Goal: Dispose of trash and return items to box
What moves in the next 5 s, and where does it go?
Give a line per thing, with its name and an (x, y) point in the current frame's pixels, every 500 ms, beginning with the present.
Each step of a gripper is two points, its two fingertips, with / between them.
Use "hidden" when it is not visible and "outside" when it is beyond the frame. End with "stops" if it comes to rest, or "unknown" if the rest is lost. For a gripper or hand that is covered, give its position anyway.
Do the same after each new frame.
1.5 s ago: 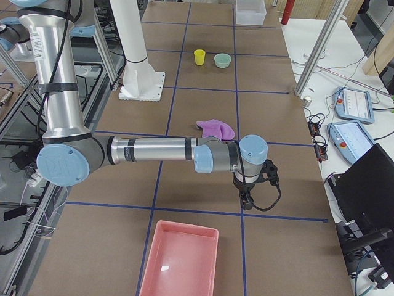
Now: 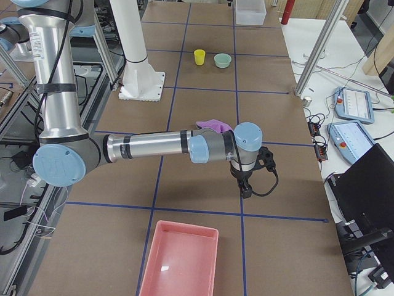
yellow cup: (199, 57) (199, 57) (199, 57) (199, 57) (199, 57) (199, 57) (199, 57) (205, 49) (219, 33) (239, 13) (246, 2)
robot's left gripper: (230, 5)/(228, 9) (229, 10)/(227, 14) (218, 27)/(217, 31) (206, 37)/(205, 42) (204, 47)/(202, 52) (203, 50)/(202, 55) (201, 52)/(201, 55) (202, 49)/(202, 49) (218, 27)/(218, 27) (243, 8)/(243, 8) outside
robot's right gripper: (235, 175)/(243, 195) (224, 170)/(231, 190) (222, 170)/(230, 190) (222, 170)/(229, 190) (220, 172)/(227, 192) stops

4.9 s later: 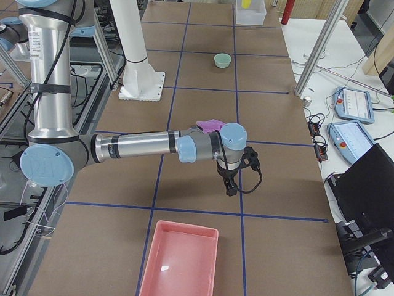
mint green bowl: (223, 60) (223, 60) (223, 60) (223, 60) (223, 60) (223, 60) (223, 60) (223, 60) (224, 58) (226, 54) (230, 44)
pink plastic bin: (180, 265) (180, 265) (180, 265) (180, 265) (180, 265) (180, 265) (185, 263) (189, 260) (192, 259) stops
robot's left gripper: outside outside outside (238, 1)/(239, 2) outside/(242, 3) outside/(246, 2) (242, 17)/(244, 22) (230, 42)/(230, 46) (222, 54)/(221, 58) (220, 58)/(220, 58) (230, 38)/(230, 38)
robot's right gripper: (221, 174)/(228, 193) (224, 176)/(231, 196) (229, 178)/(237, 197) stops

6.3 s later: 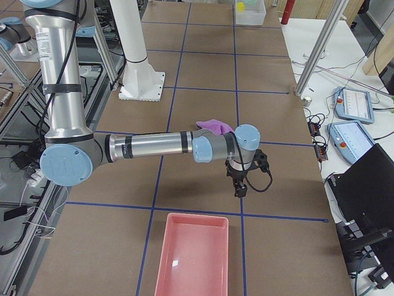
mint green bowl: (250, 1) (252, 1) (251, 6) (250, 10) (250, 13) stops
purple cloth: (215, 131) (215, 131) (215, 131) (215, 131) (215, 131) (215, 131) (215, 131) (215, 131) (216, 133) (220, 141) (222, 154)
robot's left gripper: outside (246, 0)/(246, 0) (245, 5)/(245, 5) (243, 6)/(244, 7) (246, 1)/(252, 3) (247, 9)/(253, 10) (233, 24)/(237, 27) (227, 23)/(231, 26) stops
robot's right gripper: (229, 177)/(237, 195) (229, 176)/(236, 195) (228, 176)/(236, 194) (229, 176)/(236, 194) (229, 176)/(236, 194) (229, 161)/(234, 179) (221, 130)/(223, 145) (220, 117)/(219, 129) (219, 123)/(218, 133) (220, 128)/(220, 128) (225, 147)/(225, 148)

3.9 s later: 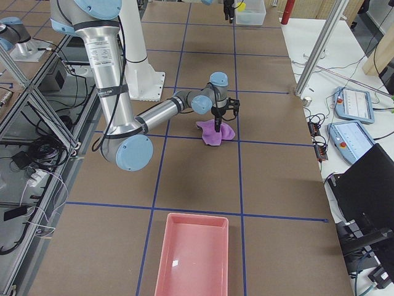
purple cloth: (215, 131) (220, 140) (223, 149) (214, 183) (205, 217) (196, 251) stops
robot's left gripper: (226, 23)/(230, 26) (225, 23)/(229, 26) (226, 23)/(230, 27) (226, 24)/(230, 27) (226, 24)/(230, 27) (226, 24)/(230, 27) (224, 21)/(223, 25) (222, 12)/(220, 17) (222, 8)/(220, 14) (222, 6)/(221, 12) (222, 5)/(220, 10)
robot's right gripper: (219, 122)/(218, 133) (219, 127)/(219, 129) (225, 142)/(225, 143) (220, 181)/(220, 182) (199, 224)/(199, 227) (199, 233)/(202, 252) (216, 195)/(217, 219) (223, 167)/(225, 187) (222, 163)/(224, 182) (220, 166)/(221, 185) (219, 165)/(221, 184)

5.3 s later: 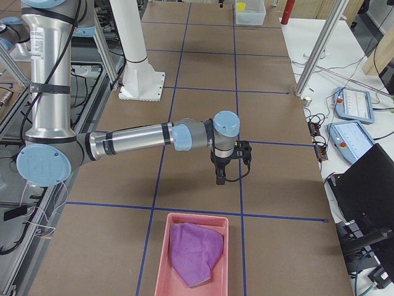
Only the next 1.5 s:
robot's left gripper: (222, 5)/(220, 10) (222, 5)/(220, 10) (223, 5)/(221, 10) outside/(227, 6)

